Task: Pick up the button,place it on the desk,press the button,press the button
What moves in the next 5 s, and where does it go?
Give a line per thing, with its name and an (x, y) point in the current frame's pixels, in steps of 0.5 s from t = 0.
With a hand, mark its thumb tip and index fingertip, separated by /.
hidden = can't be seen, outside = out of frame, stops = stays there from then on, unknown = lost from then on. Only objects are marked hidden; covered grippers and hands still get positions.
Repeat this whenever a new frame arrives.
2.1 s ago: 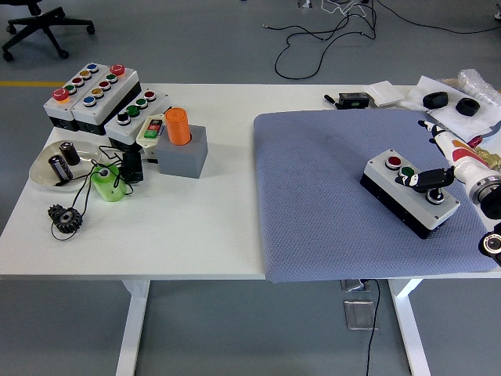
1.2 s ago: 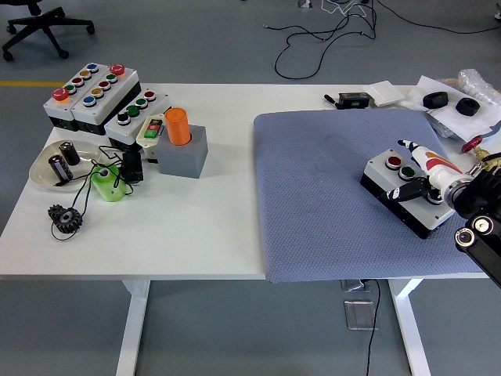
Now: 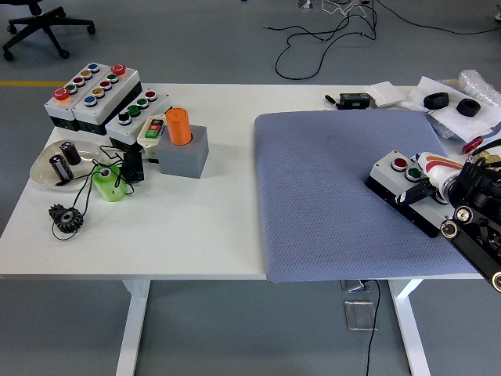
white and black button box: (416, 193) (423, 193) (403, 183) (367, 195) (354, 204) (354, 208) (361, 209) (365, 208) (364, 206) stops
five-fingered robot hand: (392, 201)/(412, 159) (404, 203)/(420, 159) (386, 196)/(398, 150) (355, 215)/(344, 167) (344, 226)/(323, 180) (346, 228)/(324, 184) (353, 230)/(330, 186) (358, 229)/(334, 185) (361, 227)/(333, 184) (367, 215)/(335, 167) (377, 195)/(341, 138)

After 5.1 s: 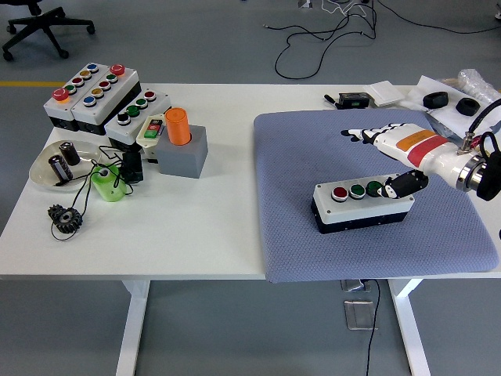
five-fingered robot hand: (379, 191)/(342, 132) (378, 191)/(349, 147) (374, 198)/(352, 180) (373, 205)/(355, 190) (371, 204)/(352, 188) (362, 201)/(343, 186) (356, 204)/(337, 192) (357, 206)/(337, 193) (366, 171)/(347, 154) (422, 125)/(418, 70) (463, 128)/(464, 59)

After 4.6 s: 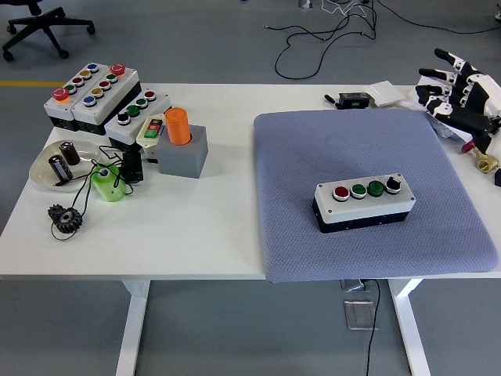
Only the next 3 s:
five-fingered robot hand: (435, 116)/(435, 52) (469, 130)/(471, 61) (486, 140)/(486, 69) (491, 146)/(488, 78) (498, 151)/(496, 85) (499, 155)/(499, 86) (499, 157)/(499, 85)

